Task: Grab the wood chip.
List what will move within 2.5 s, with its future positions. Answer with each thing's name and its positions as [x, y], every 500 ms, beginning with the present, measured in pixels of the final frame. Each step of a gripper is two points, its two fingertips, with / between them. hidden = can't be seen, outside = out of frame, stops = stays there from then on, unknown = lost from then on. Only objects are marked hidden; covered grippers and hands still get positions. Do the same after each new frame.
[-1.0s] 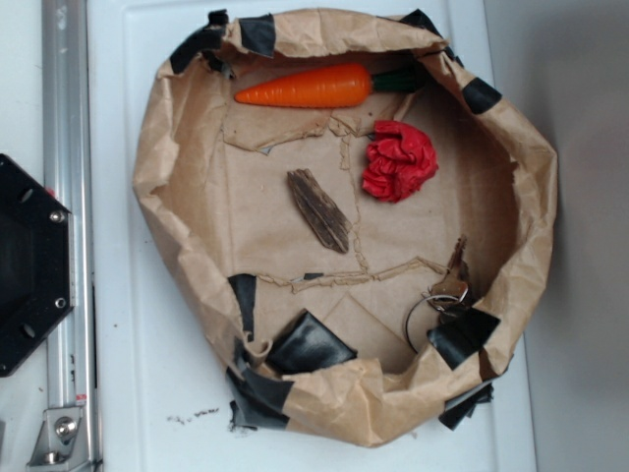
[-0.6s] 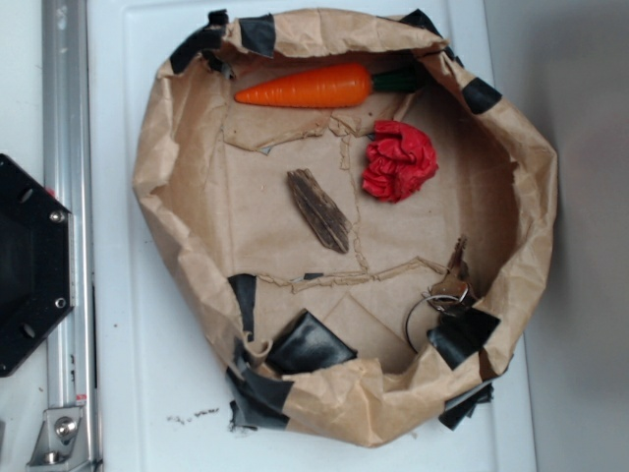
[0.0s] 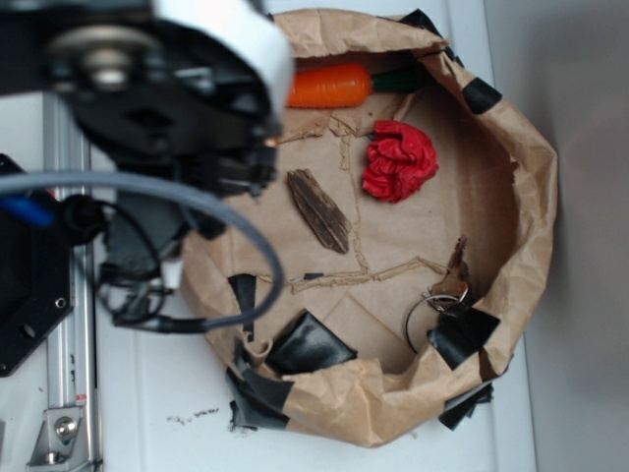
black robot gripper: [157, 152]/[246, 175] [262, 171]/[342, 198] [289, 187]/[358, 211] [296, 202]/[352, 222] [311, 208]/[340, 219] [297, 169]/[328, 181]

